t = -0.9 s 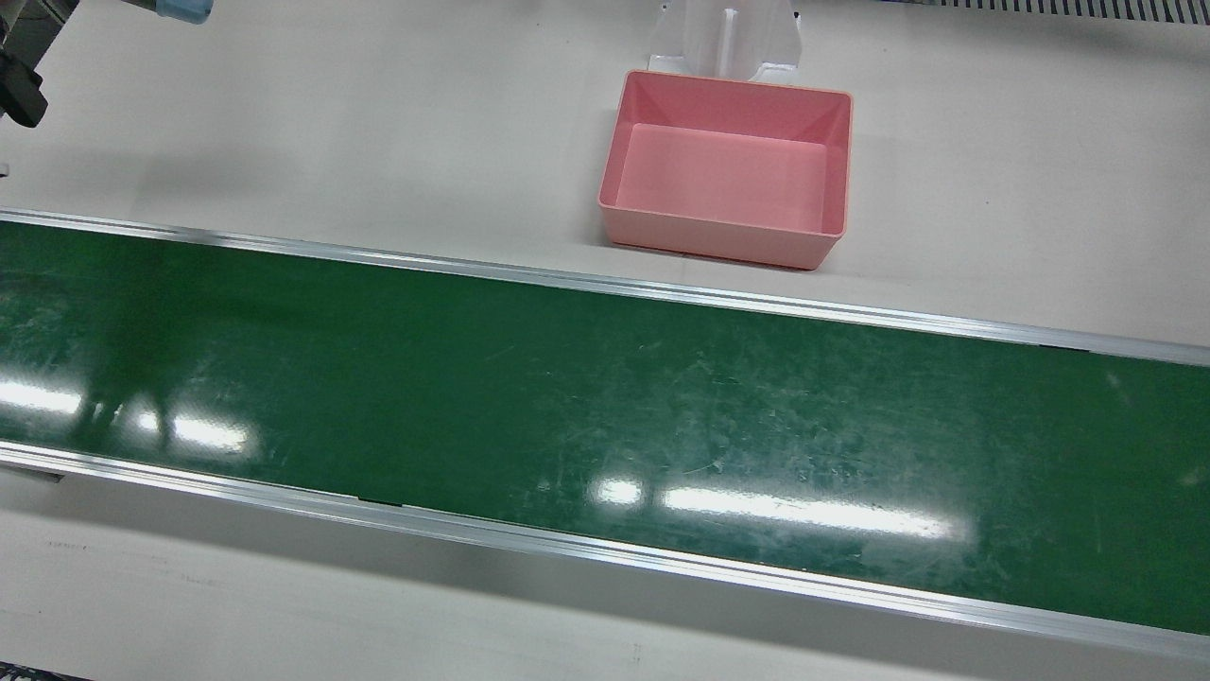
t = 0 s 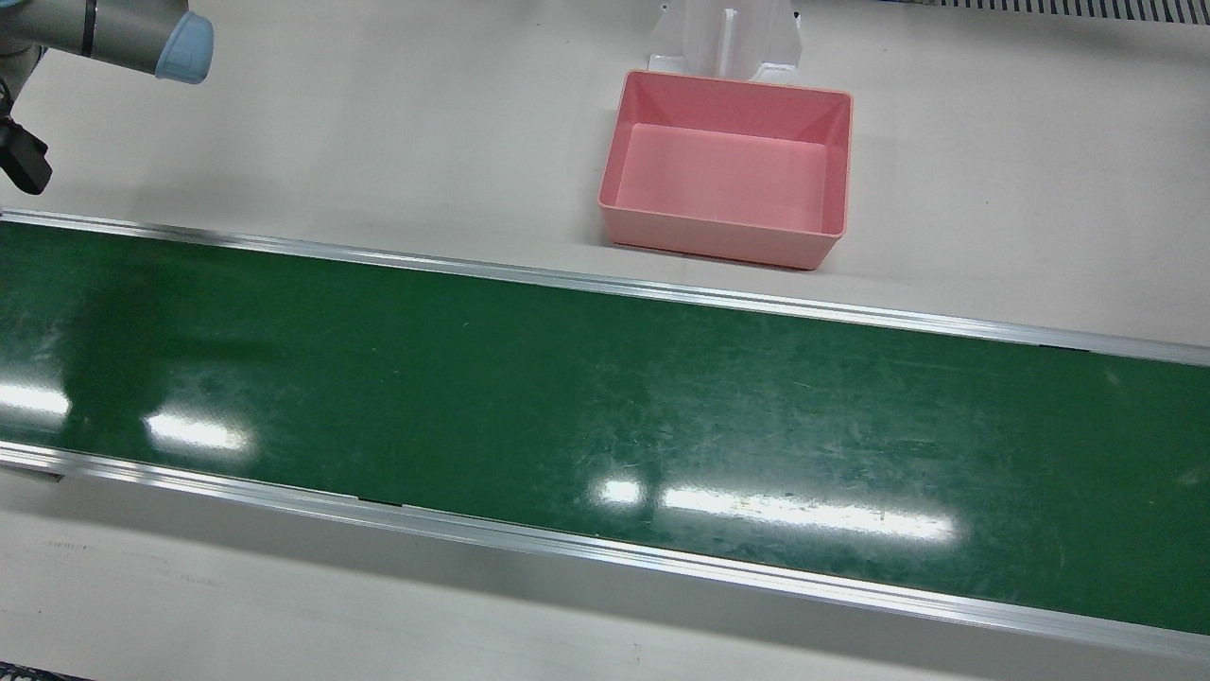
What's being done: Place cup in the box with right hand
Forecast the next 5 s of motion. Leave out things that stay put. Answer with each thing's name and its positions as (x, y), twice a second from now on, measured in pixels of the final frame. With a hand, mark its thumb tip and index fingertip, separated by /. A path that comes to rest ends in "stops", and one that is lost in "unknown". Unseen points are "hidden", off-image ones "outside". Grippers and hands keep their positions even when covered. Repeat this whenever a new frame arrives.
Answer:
light blue plastic cup: hidden hidden (1208, 475) (1102, 457) (982, 437) (862, 417) (712, 395) (580, 377) (472, 364) (346, 347) (216, 330)
white five-fingered robot hand: outside outside (64, 240)/(0, 392) (66, 238)/(0, 390) (68, 236)/(0, 389) (70, 233)/(0, 388) (83, 230)/(5, 388) (99, 234)/(14, 390) (116, 244)/(28, 395) (129, 243)/(45, 396) (142, 240)/(62, 397)

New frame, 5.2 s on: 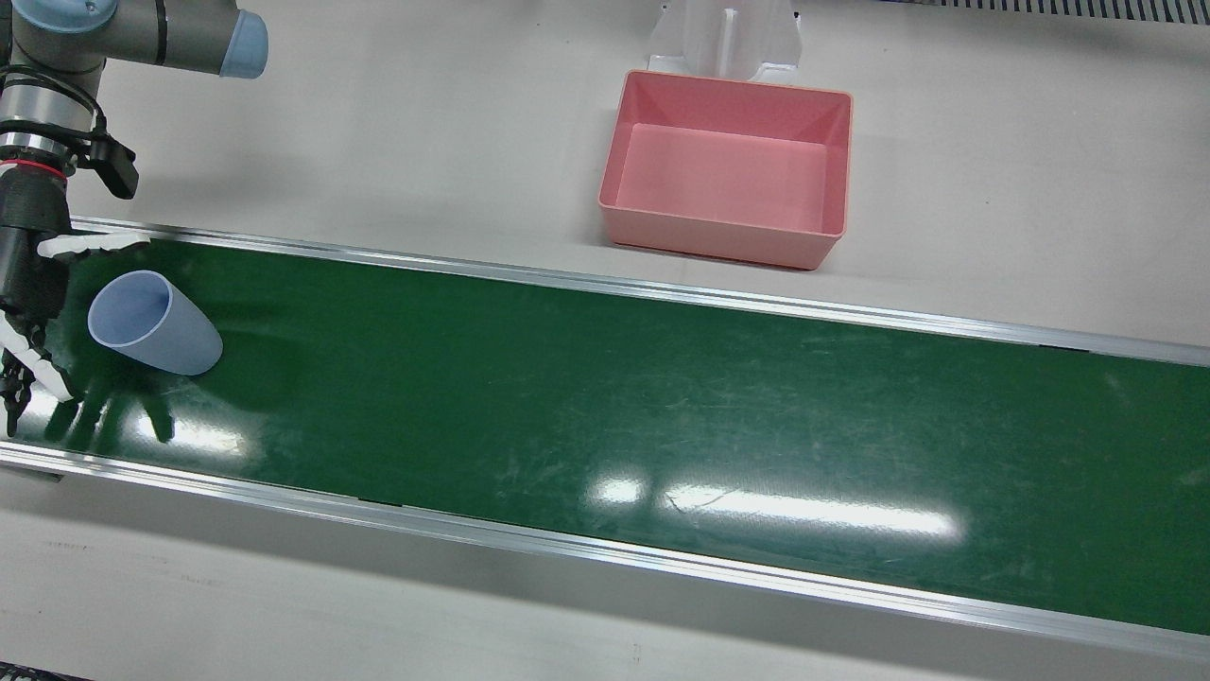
light blue plastic cup: (153, 322) (104, 306) (56, 291) (192, 214) (348, 130) (531, 77) (634, 55) (688, 48) (670, 117) (654, 177) (653, 188)
white five-fingered robot hand: (147, 238)/(70, 397) (136, 266)/(83, 372) (124, 294)/(95, 347) (259, 226)/(241, 267) (409, 148)/(402, 181) (577, 80)/(591, 115) (661, 40)/(697, 93) (696, 15)/(751, 93) (693, 7)/(756, 96) (663, 11)/(732, 104) (476, 85)/(538, 142)

